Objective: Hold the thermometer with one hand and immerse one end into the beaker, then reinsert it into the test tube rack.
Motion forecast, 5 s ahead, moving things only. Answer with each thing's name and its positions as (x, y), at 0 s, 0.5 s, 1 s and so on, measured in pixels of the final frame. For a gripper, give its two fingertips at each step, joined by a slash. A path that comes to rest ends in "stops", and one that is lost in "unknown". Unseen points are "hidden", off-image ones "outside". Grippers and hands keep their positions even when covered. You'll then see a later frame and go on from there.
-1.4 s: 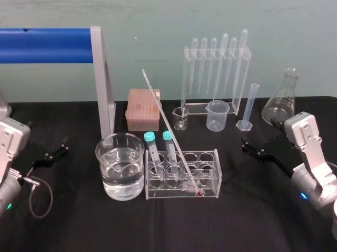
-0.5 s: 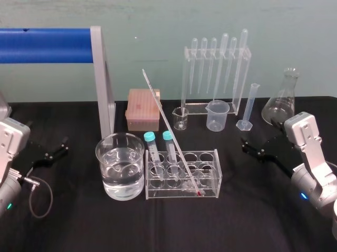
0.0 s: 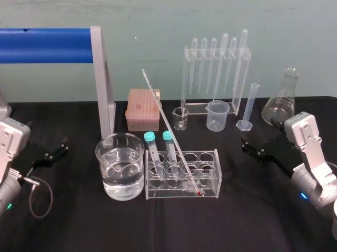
glass thermometer with red bulb: (172, 132) (172, 132) (172, 132) (172, 132) (172, 132) (172, 132) (172, 132) (172, 131) (173, 130) (173, 108) (185, 52)
robot's right gripper: (242, 134)/(270, 119) (242, 134)/(270, 119) (222, 121)/(245, 109) (168, 113)/(189, 98) (140, 109)/(162, 93) (139, 111)/(161, 94) (141, 108)/(158, 95) (148, 104)/(154, 99) (151, 103)/(153, 101) (154, 78)/(156, 77) outside

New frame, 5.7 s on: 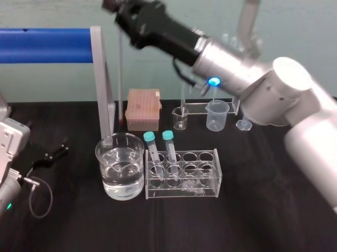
glass thermometer with red bulb: (121, 48) (111, 103) (113, 121) (113, 125) (113, 125) (114, 126) stops
robot's right gripper: (99, 5)/(101, 3) (93, 75)/(94, 73) (93, 94)/(95, 92) (94, 97)/(96, 95) (95, 97)/(96, 95) (94, 98)/(96, 96) (93, 100)/(95, 99) stops

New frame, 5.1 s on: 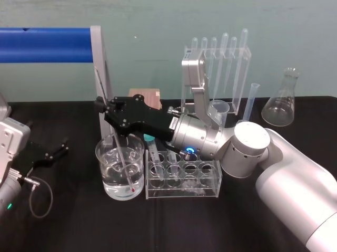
glass thermometer with red bulb: (114, 129) (113, 130) (113, 131) (123, 97) (138, 40) (188, 74) (196, 103) (187, 112) (183, 124) (182, 130) (177, 132)
robot's right gripper: (94, 103)/(96, 101) (93, 104)/(95, 102) (93, 104)/(95, 102) (93, 99)/(95, 97) outside (182, 42)/(184, 40) (185, 75)/(186, 73) (173, 84)/(175, 83) (168, 101)/(169, 99) (167, 103)/(168, 101) (162, 105)/(169, 96)

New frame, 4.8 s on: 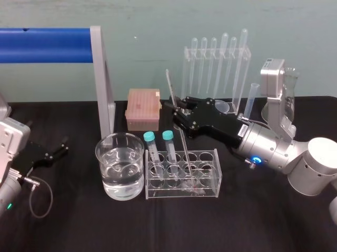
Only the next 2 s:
glass thermometer with red bulb: (181, 131) (170, 135) stops
robot's right gripper: (164, 104)/(169, 98) (158, 107)/(172, 93) (194, 86)/(218, 73) (226, 115)/(253, 106) (227, 113)/(253, 105)

